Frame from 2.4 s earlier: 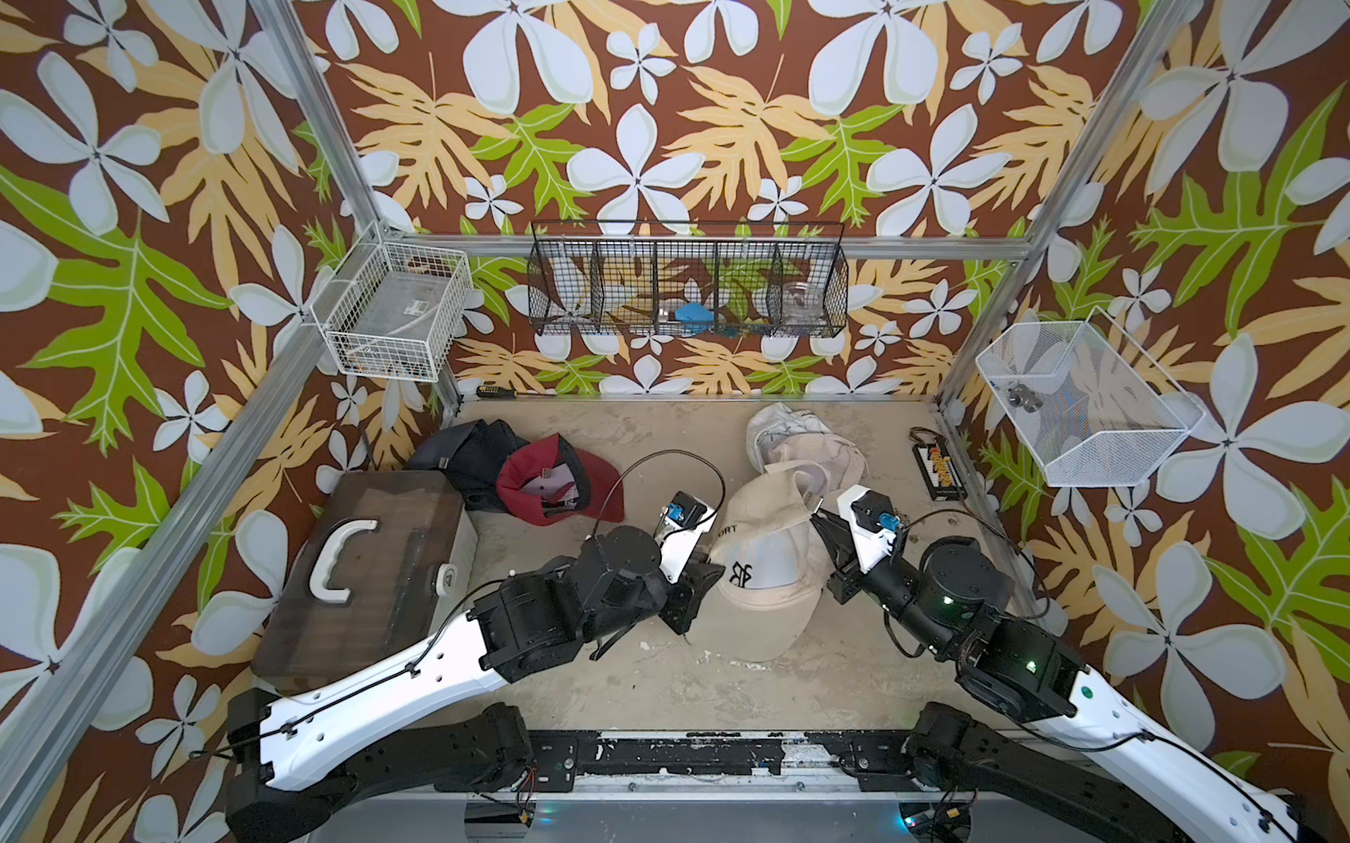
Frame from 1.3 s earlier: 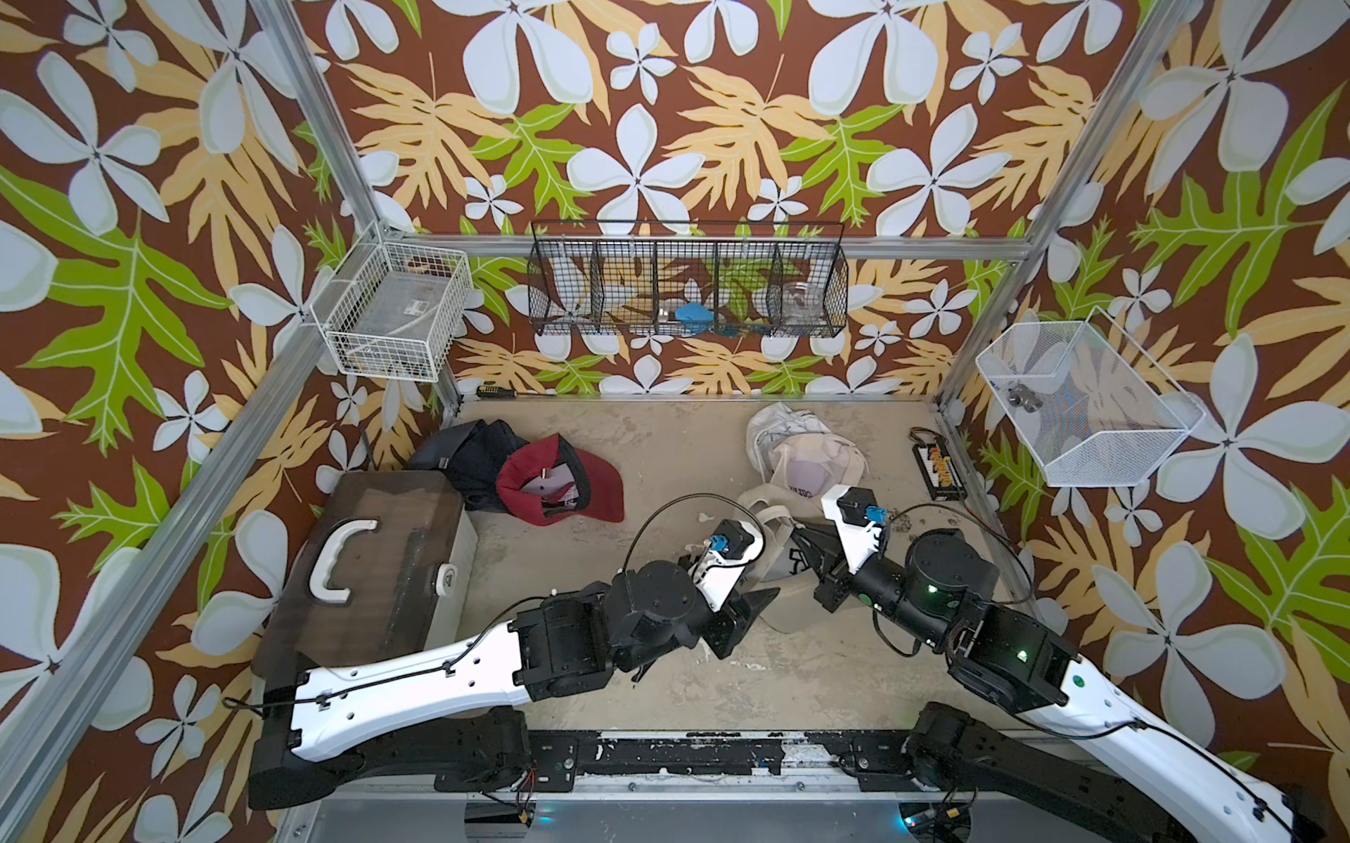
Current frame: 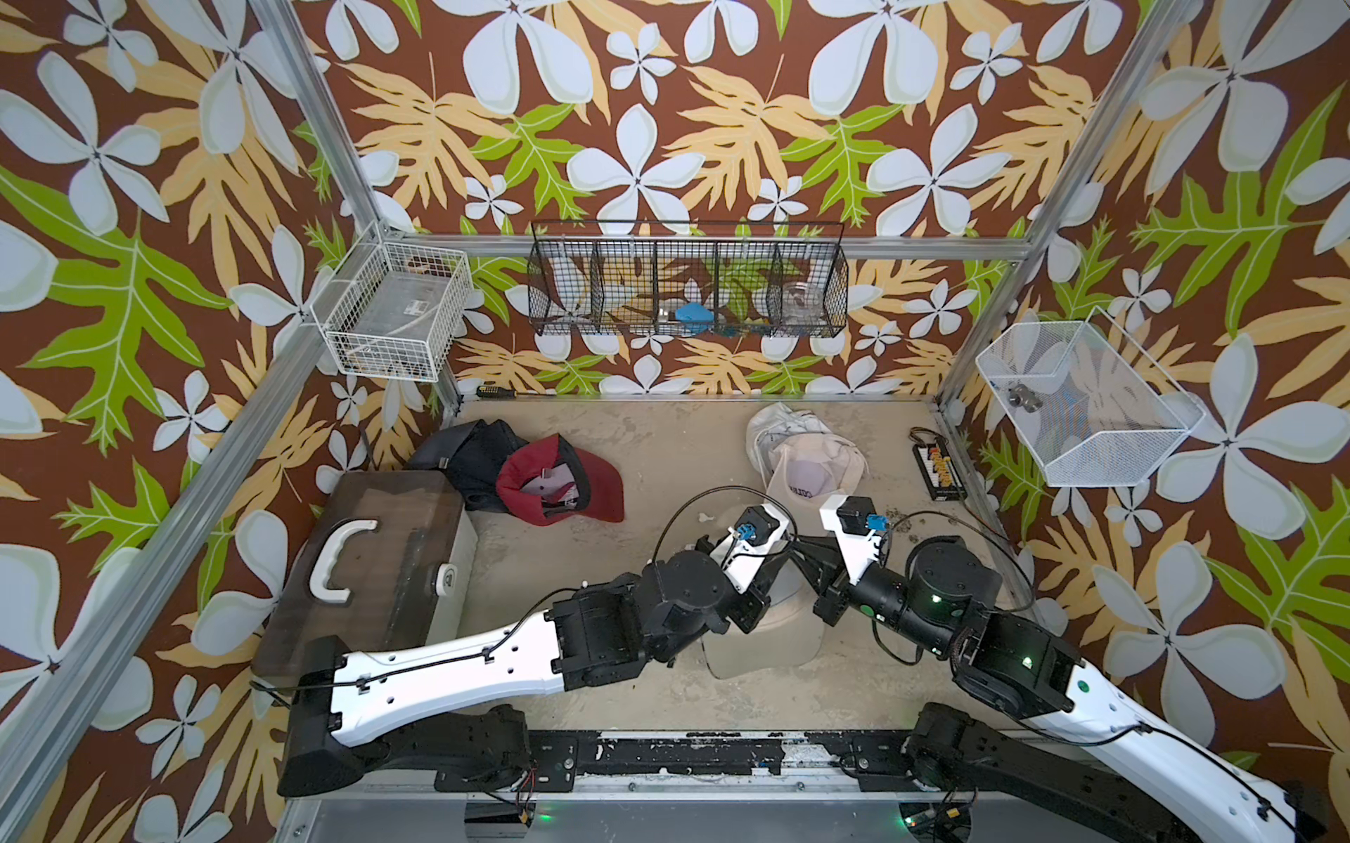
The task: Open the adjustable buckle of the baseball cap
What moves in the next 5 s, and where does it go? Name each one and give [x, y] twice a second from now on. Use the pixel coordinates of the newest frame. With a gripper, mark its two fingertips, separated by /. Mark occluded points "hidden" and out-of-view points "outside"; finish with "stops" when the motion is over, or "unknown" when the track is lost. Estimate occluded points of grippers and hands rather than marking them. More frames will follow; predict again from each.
robot's left gripper: [770, 541]/[787, 556] [780, 542]/[781, 544] [778, 543]/[780, 545] [781, 551]/[783, 553] [784, 559]/[786, 560] [775, 567]/[776, 569] [766, 566]/[768, 568] [758, 564]/[760, 566] [750, 561]/[751, 562] [741, 558]/[742, 560] [732, 553]/[734, 555]
robot's right gripper: [781, 542]/[783, 540] [790, 544]/[791, 542] [788, 546]/[790, 544] [781, 551]/[786, 545] [788, 550]/[790, 548] [799, 543]/[800, 541] [803, 538]/[805, 536] [808, 535]/[810, 533] stops

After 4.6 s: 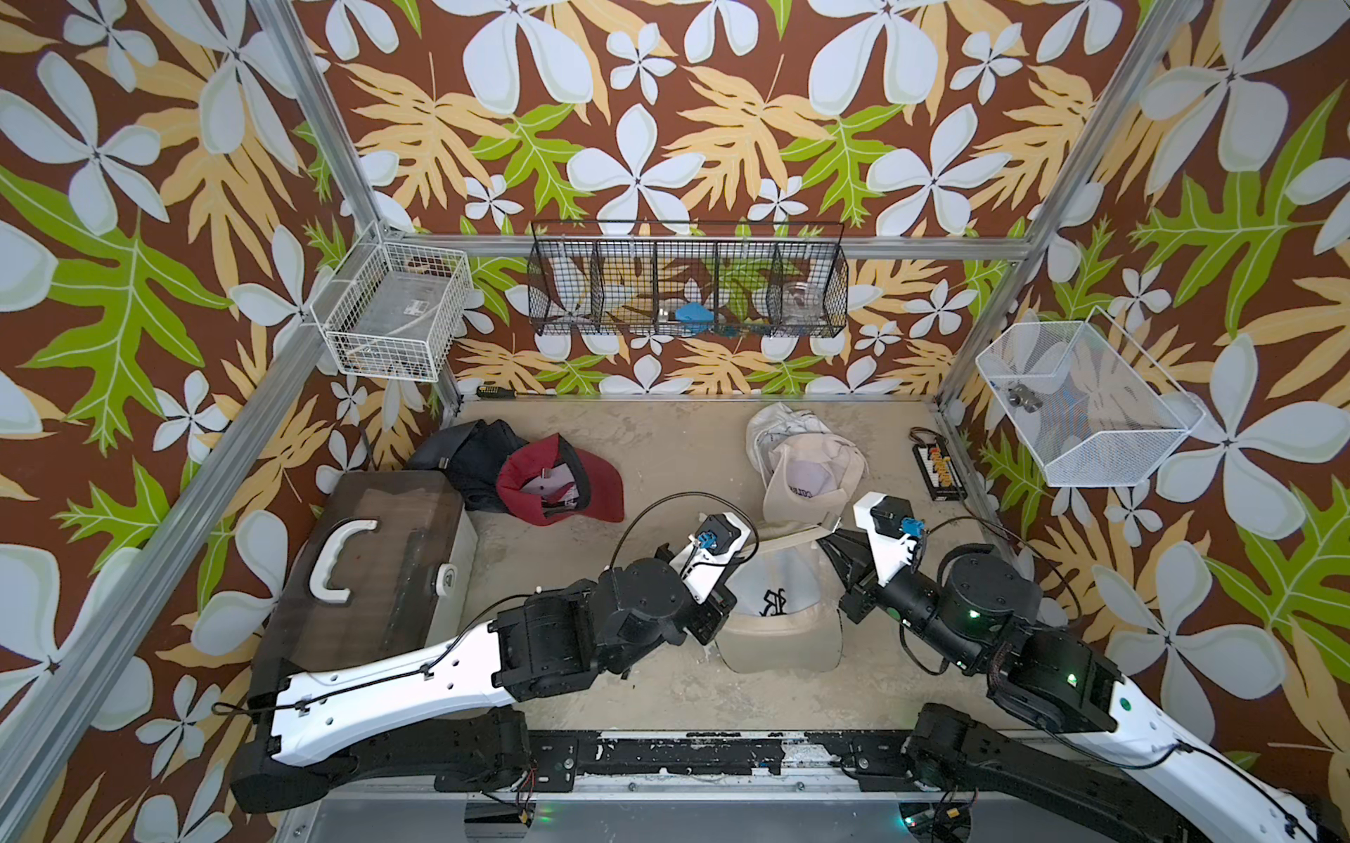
beige cap with black logo: [778, 599] [774, 599] [760, 602] [745, 606] [726, 600] [711, 570] [681, 507] [640, 476] [600, 475] [579, 476] [584, 478]
robot's left gripper: [739, 557]/[740, 559] [729, 552]/[731, 554] [718, 551]/[719, 552] [706, 548]/[707, 550] [704, 533]/[705, 534] [698, 496]/[699, 497] [678, 429]/[679, 430] [642, 400]/[644, 401] [579, 383]/[581, 383] [542, 391]/[544, 391] [505, 394]/[565, 384]
robot's right gripper: [815, 531]/[817, 529] [818, 531]/[820, 529] [817, 534]/[819, 532] [800, 553]/[804, 550] [797, 568]/[816, 552] [826, 566]/[847, 551] [831, 576]/[852, 560] stops

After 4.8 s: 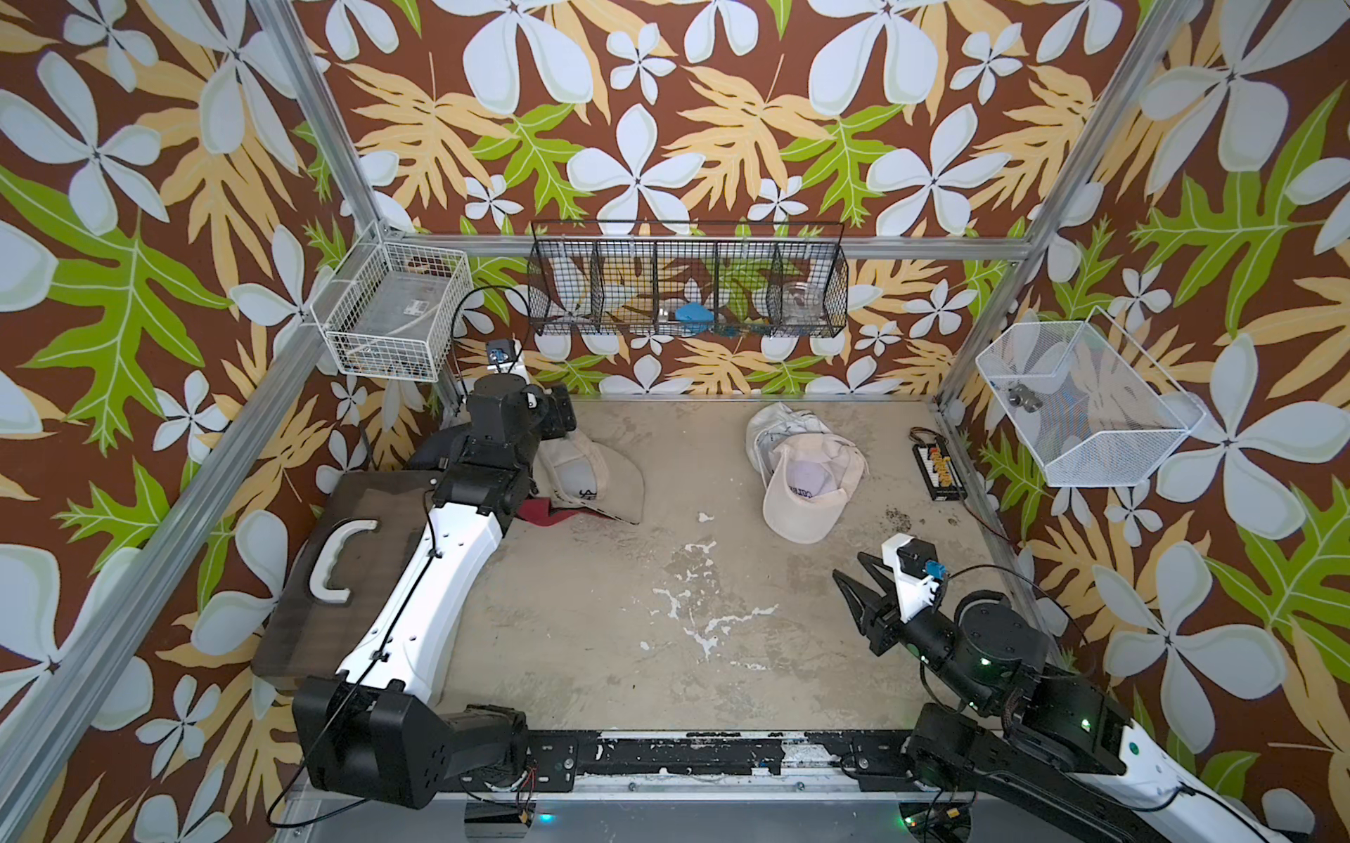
robot's left gripper: [512, 394]/[561, 386] [505, 389]/[566, 380] [540, 383]/[600, 382] [625, 404]/[681, 417] [669, 437]/[721, 454] [715, 453]/[763, 473] [745, 466]/[790, 485] [759, 471]/[803, 489] [765, 476]/[801, 490] [783, 484]/[784, 485] [782, 472]/[784, 473]
robot's right gripper: [834, 572]/[857, 557] [833, 572]/[857, 557] [832, 572]/[856, 557] [833, 571]/[858, 556] [862, 562]/[892, 550] [871, 561]/[901, 550] stops

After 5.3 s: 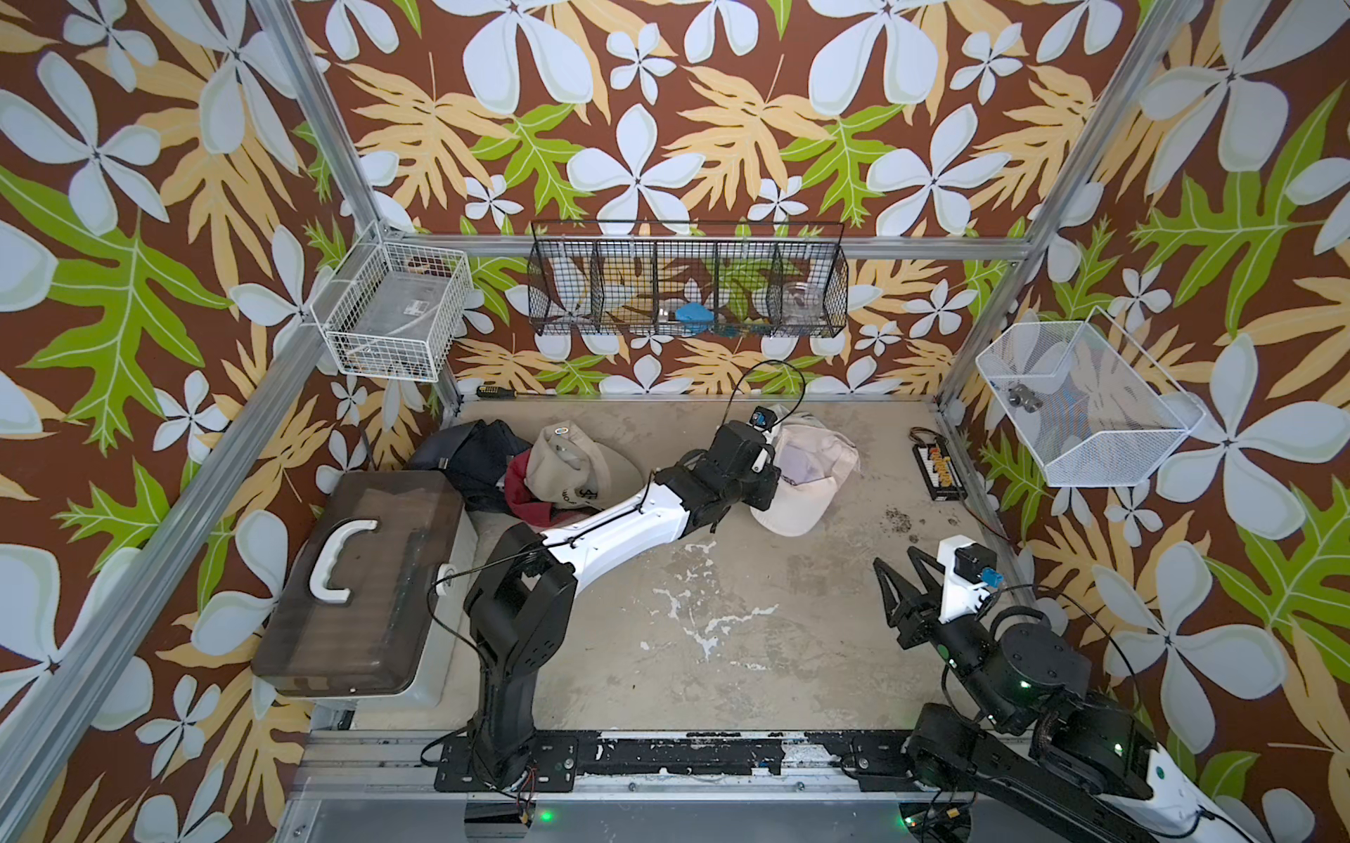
pale pink cap with lettering: [802, 476] [783, 472] [760, 462] [737, 469] [722, 482] [723, 497] [726, 510] [734, 522] [743, 533] [812, 532] [810, 555]
robot's left gripper: [769, 471]/[771, 472] [737, 472]/[740, 473] [708, 474]/[711, 475] [683, 486]/[685, 487] [664, 501]/[666, 502] [663, 520]/[665, 522] [669, 533]/[672, 534] [672, 541]/[674, 542] [679, 557]/[681, 558] [683, 562]/[702, 577] [711, 561]/[732, 581]
robot's right gripper: [875, 560]/[907, 551] [878, 559]/[910, 550] [858, 558]/[895, 547] [826, 536]/[863, 524] [812, 502]/[836, 498] [790, 493]/[807, 488] [784, 486]/[800, 483] [793, 481]/[798, 479] [804, 481]/[805, 480] [826, 487]/[827, 487] [826, 510]/[827, 510]

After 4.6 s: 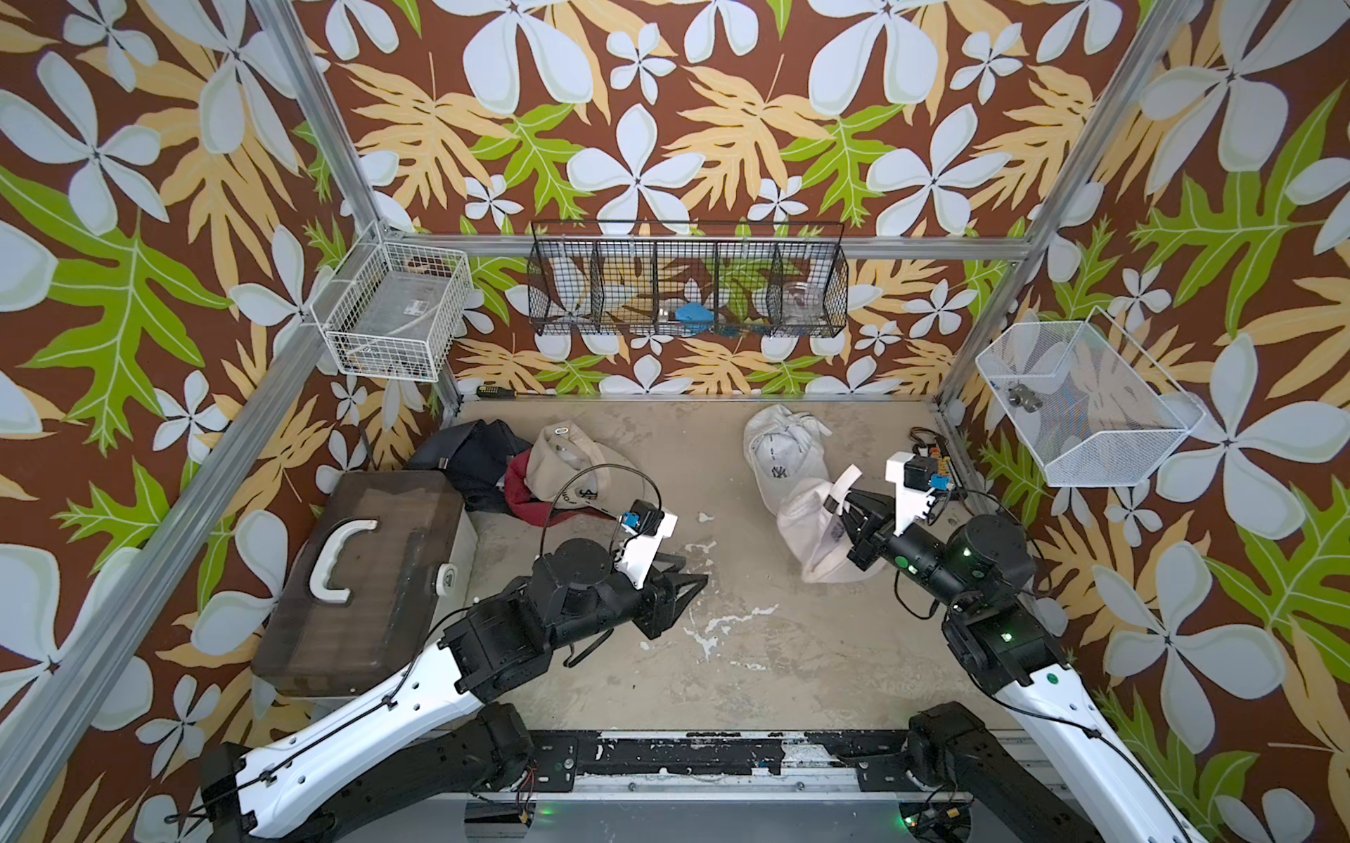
pale pink cap with lettering: [829, 531] [805, 561] [785, 597] [771, 642] [766, 651] [766, 651] [764, 650] [764, 639] [766, 621] stops
robot's left gripper: [686, 563]/[707, 580] [720, 558]/[741, 579] [754, 550]/[777, 572] [774, 549]/[798, 572] [777, 555]/[801, 579] [781, 560]/[799, 578] [787, 568]/[792, 572] [781, 573]/[782, 574] [771, 580]/[772, 581] [766, 585]/[767, 586] [749, 585]/[765, 600]
robot's right gripper: [828, 490]/[829, 489] [824, 516]/[825, 515] [799, 547]/[800, 546] [777, 572]/[778, 571] [767, 577]/[768, 576] [763, 580]/[764, 579] [764, 580]/[764, 579] [767, 575]/[768, 574] [770, 566]/[771, 564] stops

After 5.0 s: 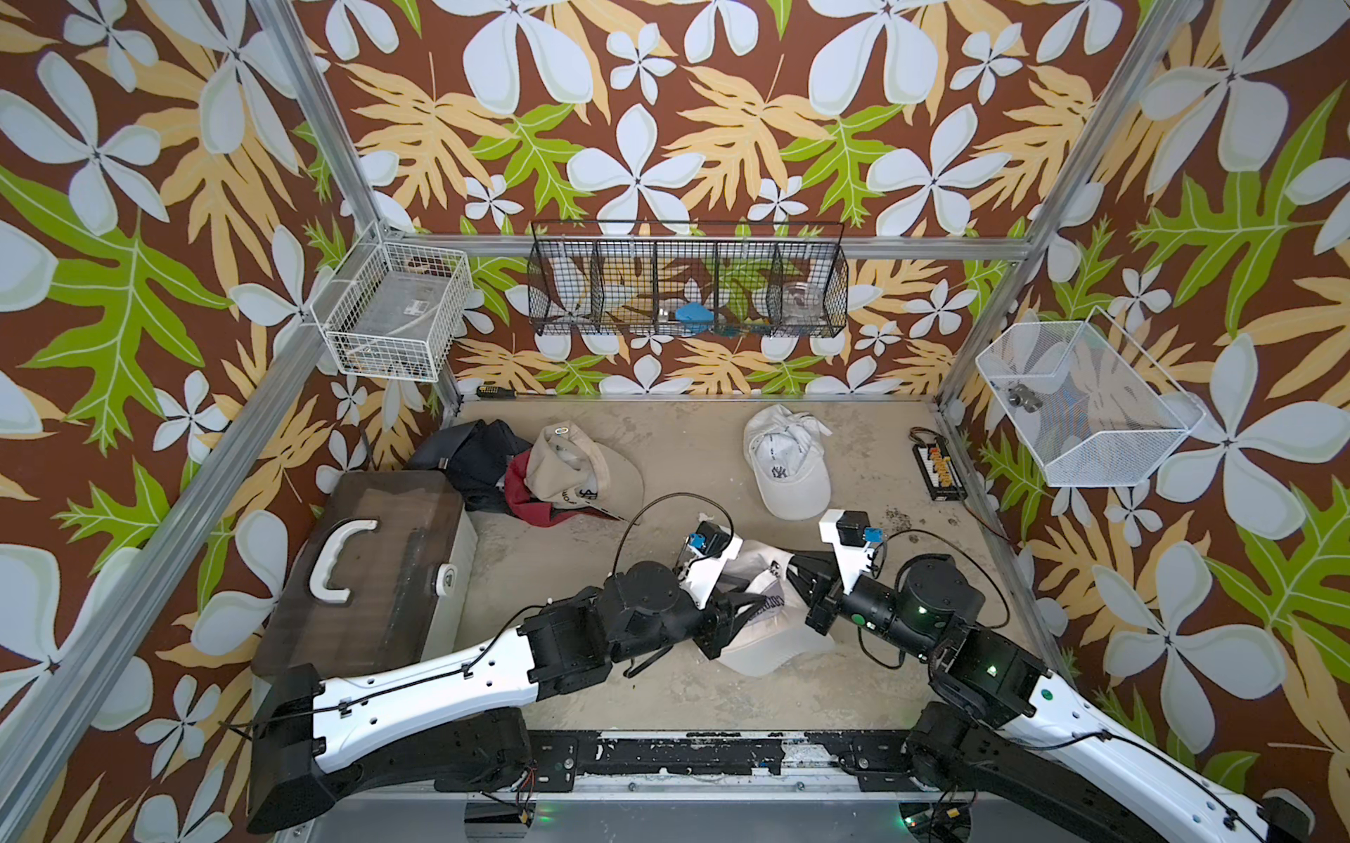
pale pink cap with lettering: [768, 611] [767, 608] [766, 605] [766, 605] [766, 606] [766, 614] [759, 626] [739, 627] [727, 620] stops
robot's left gripper: [749, 585]/[765, 600] [736, 583]/[760, 604] [743, 566]/[769, 588] [756, 570]/[774, 585] [765, 576]/[768, 579] [767, 582]/[768, 584] [765, 580]/[767, 581] [754, 577]/[756, 579] [741, 572]/[743, 573] [731, 568]/[733, 569] [745, 567]/[746, 569]

